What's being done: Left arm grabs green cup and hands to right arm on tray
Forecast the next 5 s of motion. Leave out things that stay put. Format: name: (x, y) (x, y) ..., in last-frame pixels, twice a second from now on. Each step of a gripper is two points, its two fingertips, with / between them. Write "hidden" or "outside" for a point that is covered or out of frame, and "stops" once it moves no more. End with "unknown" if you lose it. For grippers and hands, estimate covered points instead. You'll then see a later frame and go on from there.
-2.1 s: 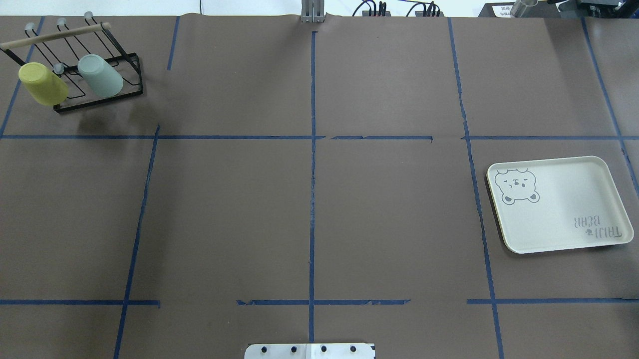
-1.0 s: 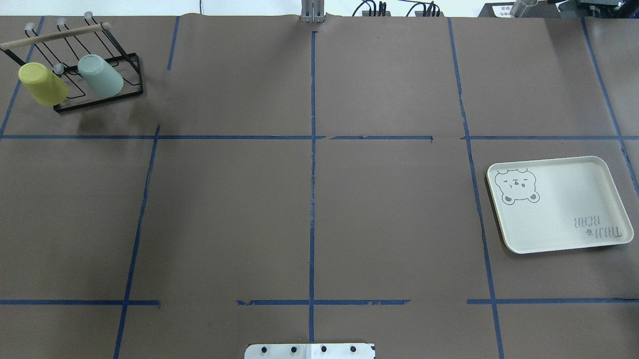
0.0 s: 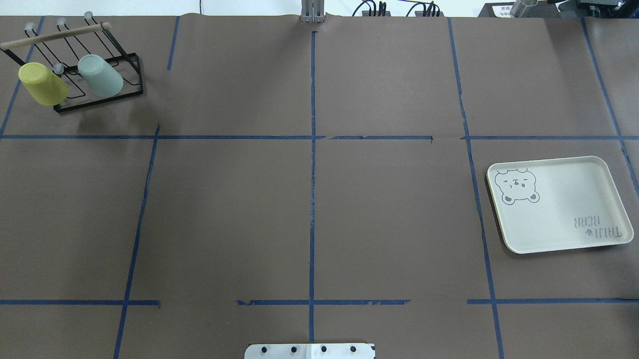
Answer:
robot's left gripper: outside (29, 56)/(72, 55) (60, 61)/(101, 59) (67, 66)/(107, 65) (71, 68)/(111, 67) (76, 68)/(115, 67) (78, 69)/(116, 68) (80, 68)/(118, 67) (87, 67)/(115, 67) (86, 65)/(114, 65) (81, 56)/(110, 57)

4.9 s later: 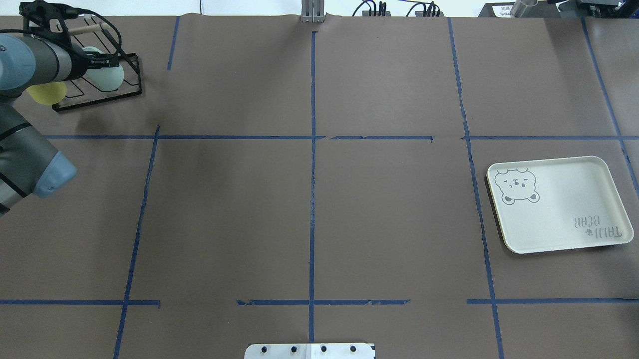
pale green cup: (102, 69) (86, 56) (101, 60) (120, 67) (164, 83) (211, 106) (246, 131) (260, 140) (274, 150) (289, 160) (295, 171)
robot's left gripper: (83, 58)/(111, 59) (64, 41)/(95, 44) (57, 30)/(91, 33) (90, 51)/(121, 45) (146, 78)/(171, 63) (202, 108)/(219, 86) (236, 134)/(249, 109) (253, 149)/(265, 123) (273, 152)/(282, 126) (283, 161)/(288, 136) (291, 178)/(297, 154)
robot's right gripper: outside outside outside outside (605, 136)/(636, 138) (555, 115)/(574, 125) (510, 117)/(516, 133) (453, 147)/(449, 167) (405, 175)/(397, 197) (384, 178)/(379, 201) (350, 155)/(350, 183)

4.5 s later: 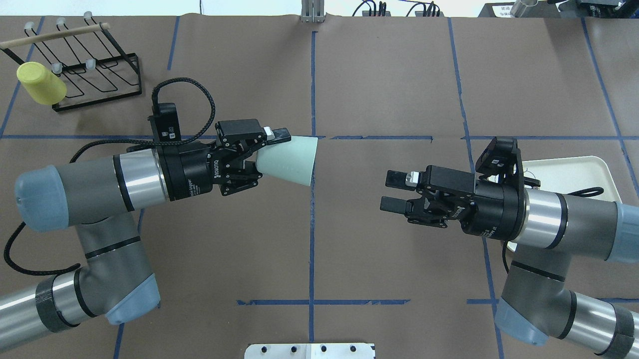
pale green cup: (289, 160) (295, 171) (302, 183) (307, 186) stops
robot's left gripper: (282, 161)/(288, 136) (291, 178)/(297, 154) (297, 184)/(303, 160) (301, 188)/(307, 164) stops
robot's right gripper: (384, 178)/(379, 201) (350, 155)/(350, 183) (330, 143)/(332, 172) (324, 138)/(325, 168) (320, 138)/(322, 168) (320, 145)/(323, 174) (318, 149)/(320, 176) (312, 155)/(314, 171) (311, 159)/(312, 169) stops

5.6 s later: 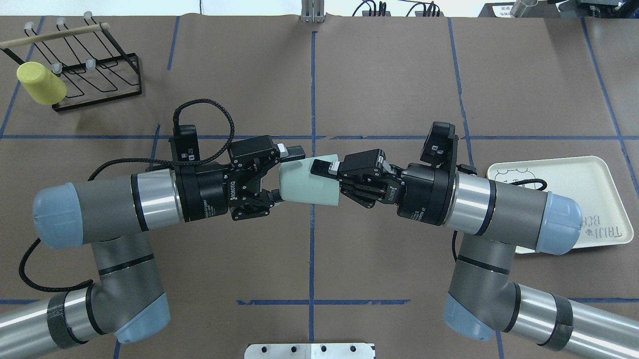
pale green cup: (310, 181) (319, 179) (358, 160) (431, 132) (516, 124) (586, 136) (616, 159) (631, 186) (597, 191) (582, 194) (573, 196)
robot's left gripper: (295, 189)/(302, 153) (280, 153)/(284, 114) (248, 131)/(264, 101) (168, 112)/(198, 97) (57, 96)/(89, 96) outside outside outside stops
robot's right gripper: (311, 167)/(311, 167) (316, 172)/(316, 173) (351, 147)/(352, 148) (416, 120)/(418, 120) (493, 115)/(494, 115) (576, 132)/(577, 131) (611, 164)/(612, 164) (619, 182)/(620, 181) (579, 187)/(580, 187) (562, 195)/(563, 195) (546, 191)/(566, 190)

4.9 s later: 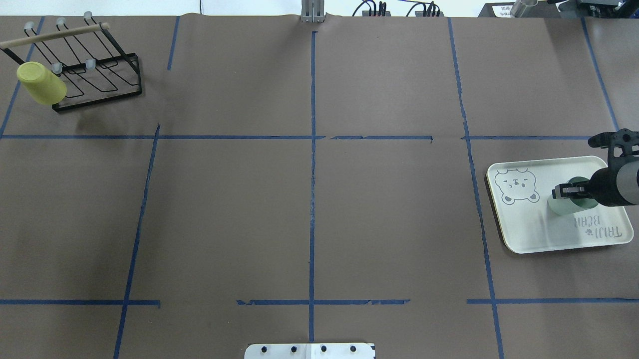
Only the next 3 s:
robot's right gripper: (548, 192)/(565, 191) (566, 181)/(603, 179) outside outside stops

